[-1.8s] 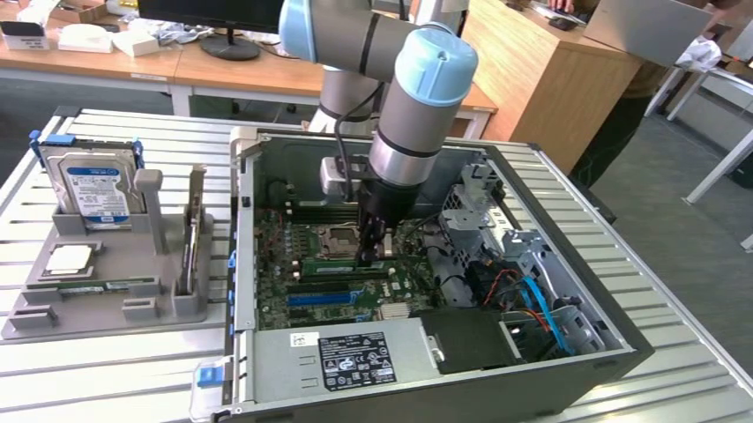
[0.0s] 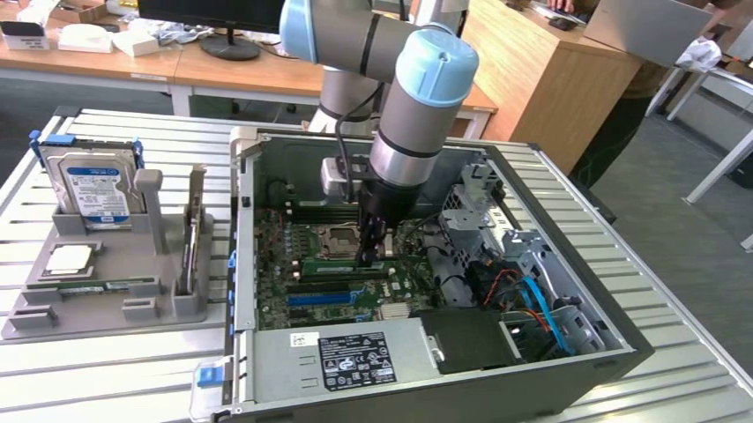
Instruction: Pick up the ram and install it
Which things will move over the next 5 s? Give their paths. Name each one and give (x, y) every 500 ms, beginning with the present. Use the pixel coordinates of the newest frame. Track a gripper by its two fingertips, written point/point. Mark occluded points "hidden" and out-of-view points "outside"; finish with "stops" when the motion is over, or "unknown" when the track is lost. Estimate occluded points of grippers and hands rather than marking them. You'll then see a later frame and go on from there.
gripper: (363, 264)/(363, 265) (363, 264)/(363, 265) (362, 264)/(363, 265) (362, 265)/(363, 266) (362, 265)/(362, 266) (362, 263)/(363, 267) (361, 261)/(363, 269) (362, 259)/(364, 267) (364, 254)/(366, 262) (366, 248)/(368, 256) (367, 242)/(369, 250)

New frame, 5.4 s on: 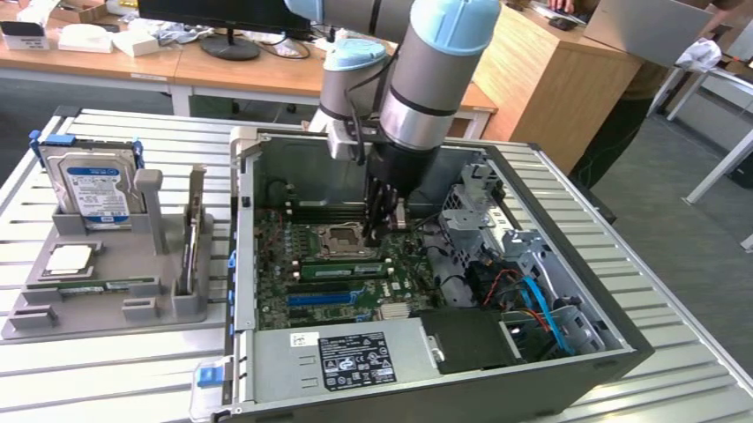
gripper: (369, 237)/(371, 245) (371, 231)/(373, 239) (373, 225)/(375, 233) (374, 219)/(377, 227) (376, 213)/(379, 221) (378, 208)/(381, 215) (379, 203)/(382, 211) stops

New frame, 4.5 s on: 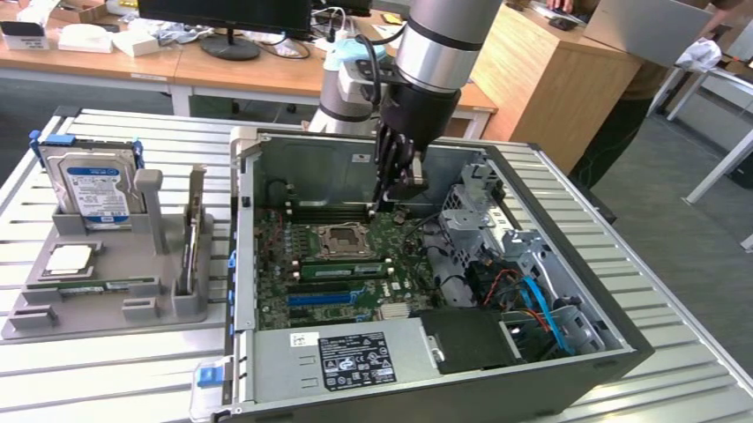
gripper: (379, 203)/(382, 210) (381, 206)/(381, 206) (381, 206)/(381, 206) (384, 206)/(384, 206) (391, 206)/(391, 206) (397, 206)/(397, 207) (403, 207)/(403, 207) stops

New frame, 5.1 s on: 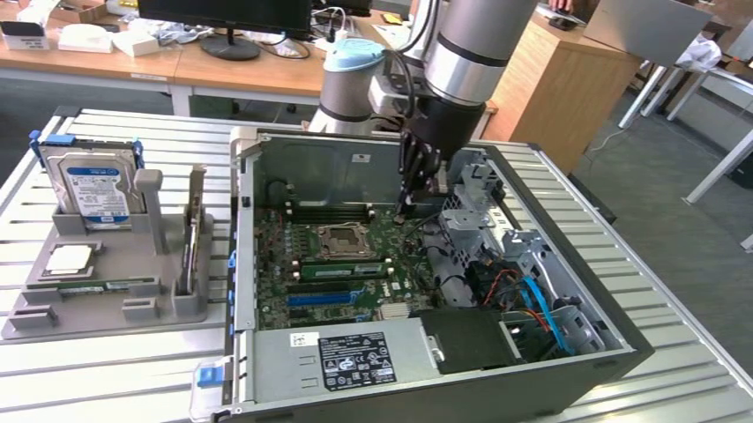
gripper: (403, 212)/(403, 212) (402, 214)/(403, 214) (402, 217)/(402, 217) (401, 219)/(401, 219) (400, 222)/(400, 222) (399, 224)/(399, 224) (398, 226)/(398, 226) (397, 229)/(397, 229) (396, 232)/(396, 232) stops

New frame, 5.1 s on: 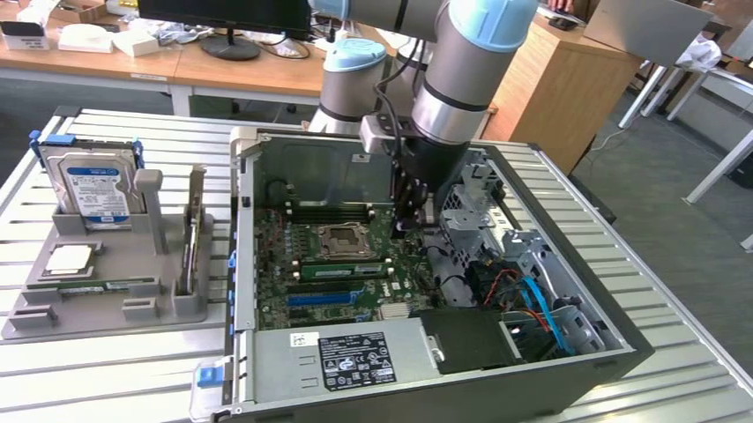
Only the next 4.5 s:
gripper: (395, 236)/(395, 236) (394, 238)/(394, 238) (393, 240)/(393, 240) (393, 241)/(393, 241) (392, 243)/(392, 243) (392, 244)/(392, 244) (391, 245)/(391, 245) stops

